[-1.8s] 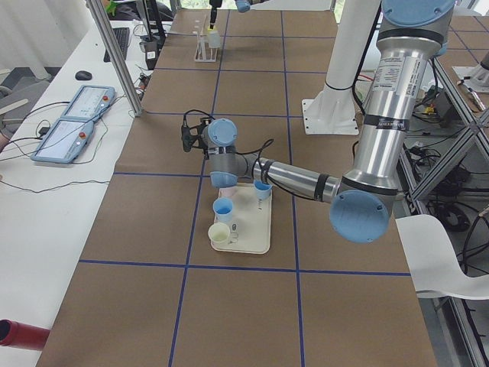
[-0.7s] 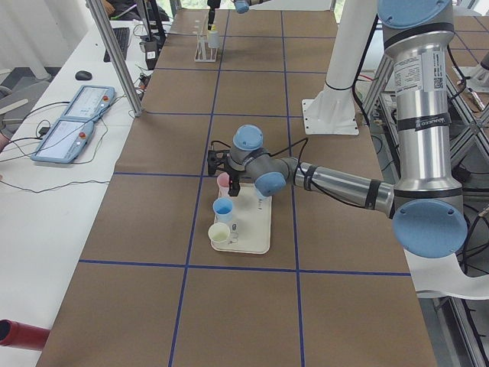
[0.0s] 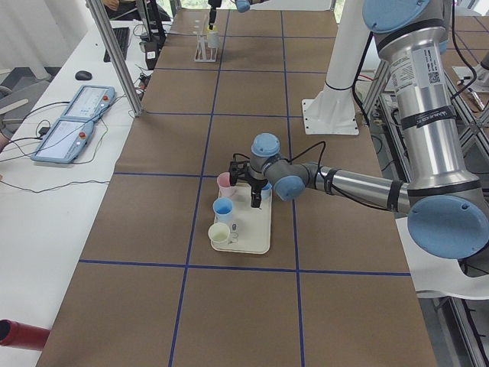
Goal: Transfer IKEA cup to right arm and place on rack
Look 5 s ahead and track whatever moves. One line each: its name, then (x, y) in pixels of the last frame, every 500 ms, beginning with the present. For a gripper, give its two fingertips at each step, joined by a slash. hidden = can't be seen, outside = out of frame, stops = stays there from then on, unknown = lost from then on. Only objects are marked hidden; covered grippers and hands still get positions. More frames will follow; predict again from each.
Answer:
light blue cup: (263, 190) (263, 190) (263, 189) (258, 172) (254, 152) (254, 113) (254, 75) (258, 51) (264, 36) stops
robot's left gripper: (254, 205)/(254, 185) (260, 204)/(261, 185) (263, 200)/(263, 190) (264, 184)/(264, 183) (255, 155)/(255, 154) (252, 103)/(252, 102) (258, 75)/(258, 74) (263, 55)/(263, 54) (269, 44)/(269, 44) (272, 41)/(271, 41) (272, 40)/(271, 40)
robot's right gripper: (211, 30)/(211, 26) (218, 27)/(217, 24) (223, 25)/(223, 22) (222, 26)/(222, 23) (220, 29)/(221, 27) (226, 33)/(228, 33) (239, 30)/(241, 38) (252, 24)/(250, 37) (261, 22)/(257, 40) (264, 21)/(261, 41) (267, 20)/(264, 40)

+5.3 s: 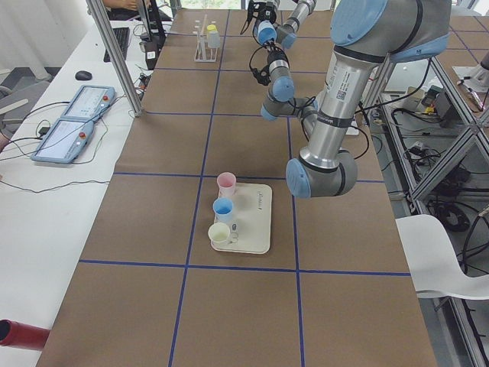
light blue cup: (267, 32) (265, 33) (258, 31) (239, 23) (221, 16) (218, 13) (219, 10) (218, 10) (216, 12) (214, 15) (213, 17)
robot's left gripper: (272, 40)/(271, 40) (273, 42)/(270, 39) (267, 50)/(256, 36) (246, 75)/(238, 56) (219, 103)/(214, 81) (200, 126)/(198, 105) (191, 146)/(191, 126) (193, 160)/(195, 140) stops
robot's right gripper: (266, 21)/(263, 40) (265, 24)/(263, 39) (257, 23)/(256, 37) (233, 25)/(231, 33) (218, 13)/(218, 15) (216, 8)/(215, 5) (219, 7)/(218, 2) (213, 10)/(212, 5) (212, 12)/(211, 8) (213, 14)/(212, 9) (211, 16)/(211, 12)

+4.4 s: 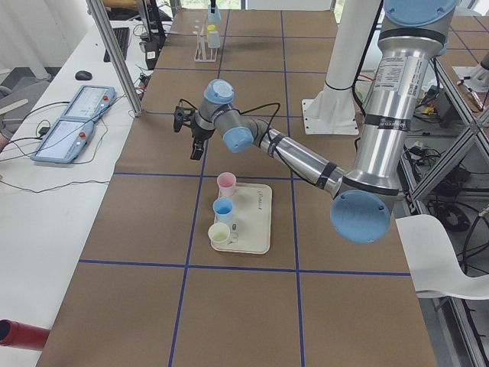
light blue cup: (214, 15) (213, 17) (213, 19) (213, 23) (213, 26) stops
cream cup: (219, 235) (219, 235) (219, 235) (219, 235) (219, 235) (219, 235) (219, 235) (219, 235) (219, 235) (213, 228) (204, 219)
robot's left gripper: (193, 159)/(194, 139) (193, 158)/(195, 138) (193, 157)/(195, 137) (193, 157)/(195, 137) (194, 164)/(197, 144) (196, 203)/(204, 184) (210, 237)/(219, 217) (217, 249)/(224, 229) (219, 255)/(224, 238) (217, 241)/(217, 240) (202, 229)/(203, 228)
robot's right gripper: (213, 14)/(212, 9) (211, 16)/(211, 12) (212, 18)/(211, 14) (212, 22)/(211, 17) (211, 22)/(209, 16) (209, 23)/(208, 18) (210, 24)/(210, 20) (213, 25)/(212, 20) (215, 27)/(214, 22) stops

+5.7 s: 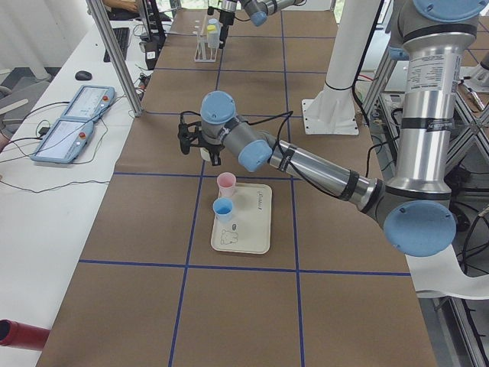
cream cup: (209, 153) (225, 112) (242, 71) (253, 49) (258, 44) (263, 39) (265, 38) (259, 35) (238, 29) (218, 24) (200, 17)
robot's left gripper: (214, 153)/(214, 152) (230, 105)/(230, 105) (247, 72)/(247, 71) (256, 56)/(255, 56) (264, 52)/(263, 51) (269, 48)/(269, 47) (271, 45)/(271, 45) (265, 55)/(257, 44) (243, 90)/(236, 72) (226, 111)/(220, 90) (216, 122)/(212, 101)
robot's right gripper: (222, 51)/(224, 49) (238, 52)/(241, 60) (252, 40)/(255, 55) (257, 31)/(258, 49) (259, 26)/(260, 47) (261, 27)/(262, 47) (261, 29)/(262, 45) (257, 28)/(258, 43) (230, 38)/(229, 48) (210, 30)/(209, 34) (199, 14)/(198, 12)

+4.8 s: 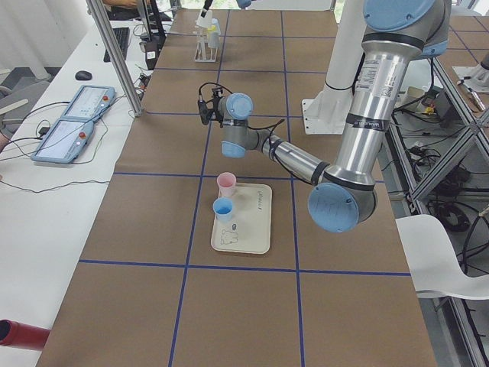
cream cup: (204, 20) (190, 10) (186, 13) (188, 18) (191, 23) (193, 28) (194, 32) (195, 36) stops
robot's left gripper: (218, 120)/(214, 98) (214, 130)/(210, 109) (200, 149)/(199, 128) (191, 162)/(193, 140) (190, 163)/(193, 142) (191, 164)/(193, 143) (188, 173)/(191, 152) (191, 205)/(195, 184) (209, 224)/(211, 203) (218, 226)/(220, 207) (224, 216)/(224, 215)
robot's right gripper: (202, 17)/(201, 17) (186, 10)/(187, 6) (181, 14)/(182, 10) (184, 23)/(186, 19) (186, 28)/(188, 23) (189, 30)/(190, 25) (192, 32)/(192, 27) (193, 35)/(193, 29) (193, 36)/(194, 29) (189, 34)/(190, 26) (187, 20)/(188, 14)

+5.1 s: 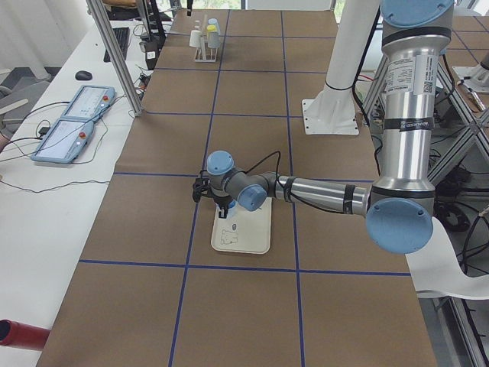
blue cup: (226, 207) (226, 173) (229, 138) (238, 101) (247, 66) (255, 51) (261, 40) (264, 36) stops
robot's left gripper: (226, 213)/(226, 212) (225, 191)/(226, 191) (231, 139)/(231, 138) (241, 96)/(241, 95) (253, 75)/(253, 75) (262, 56)/(262, 56) (265, 47)/(265, 46) (268, 44)/(268, 43) (270, 43)/(269, 43) (272, 44)/(272, 44) (273, 45)/(271, 43)
robot's right gripper: (190, 17)/(191, 12) (204, 20)/(206, 17) (219, 35)/(223, 32) (229, 39)/(234, 42) (240, 33)/(243, 43) (250, 32)/(252, 47) (258, 25)/(258, 44) (264, 24)/(264, 44) stops

